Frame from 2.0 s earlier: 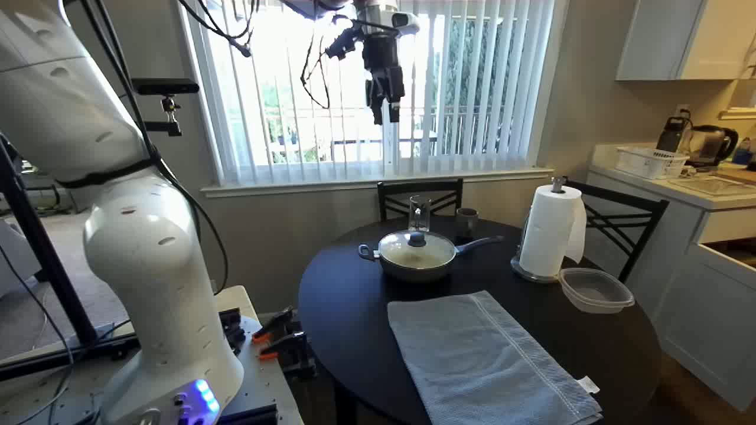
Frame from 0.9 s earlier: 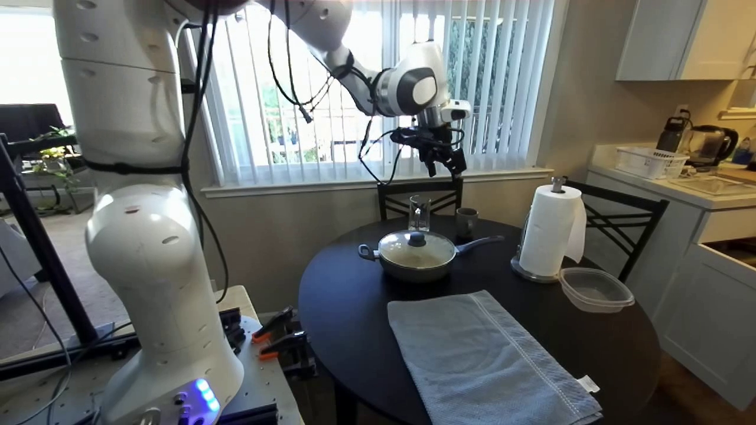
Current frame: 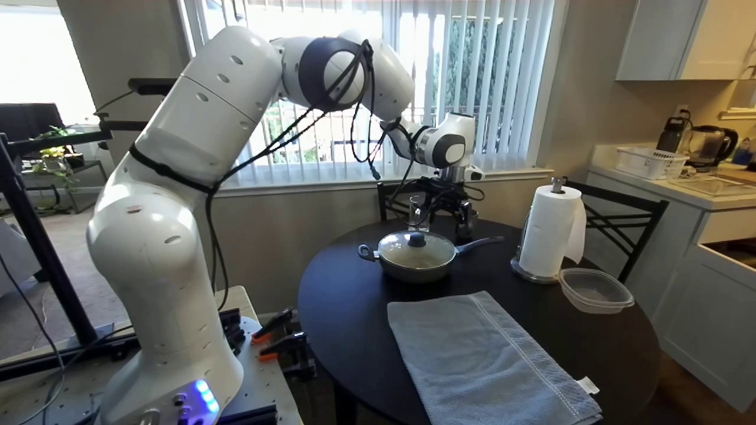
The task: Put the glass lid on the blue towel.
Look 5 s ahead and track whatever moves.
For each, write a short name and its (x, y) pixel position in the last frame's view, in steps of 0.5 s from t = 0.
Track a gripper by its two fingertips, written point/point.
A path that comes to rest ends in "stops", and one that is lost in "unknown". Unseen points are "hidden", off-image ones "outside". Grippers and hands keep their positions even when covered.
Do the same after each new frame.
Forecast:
gripper: (457, 232)/(433, 223) (454, 233)/(430, 225) (424, 235)/(401, 230) (423, 228)/(400, 224) (432, 239)/(409, 235) (433, 239)/(413, 235) (427, 237)/(416, 235) (429, 239)/(411, 235) (432, 236)/(410, 230) (431, 239)/(409, 231) (426, 241)/(409, 235)

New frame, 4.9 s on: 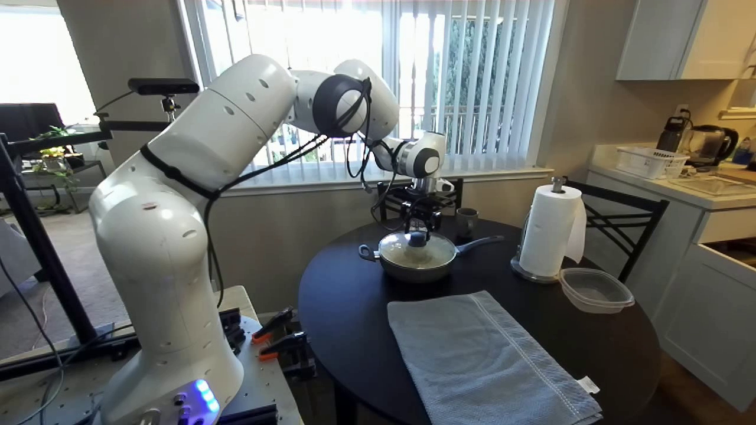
glass lid with blue knob: (417, 249) (417, 249) (417, 249) (417, 249) (417, 248) (418, 243) (423, 246) (427, 260) (427, 274) (427, 289) (435, 309)
gripper: (427, 240)/(408, 234) (424, 241)/(411, 236) (426, 242)/(409, 235) (423, 243)/(410, 238) (423, 243)/(410, 238) (424, 232)/(411, 228) (427, 240)/(414, 234) (436, 247)/(423, 240) (426, 262)/(414, 252) (429, 281)/(419, 269) (434, 302)/(427, 288)

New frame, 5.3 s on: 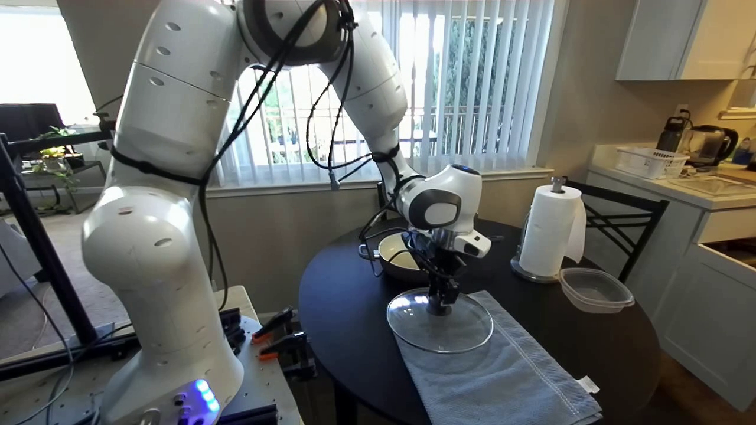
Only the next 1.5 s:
glass lid with blue knob: (439, 320) (448, 329) (450, 333) (450, 335)
gripper: (440, 311)/(433, 298) (449, 320)/(442, 307) (456, 316)/(445, 297) (455, 299)/(442, 280)

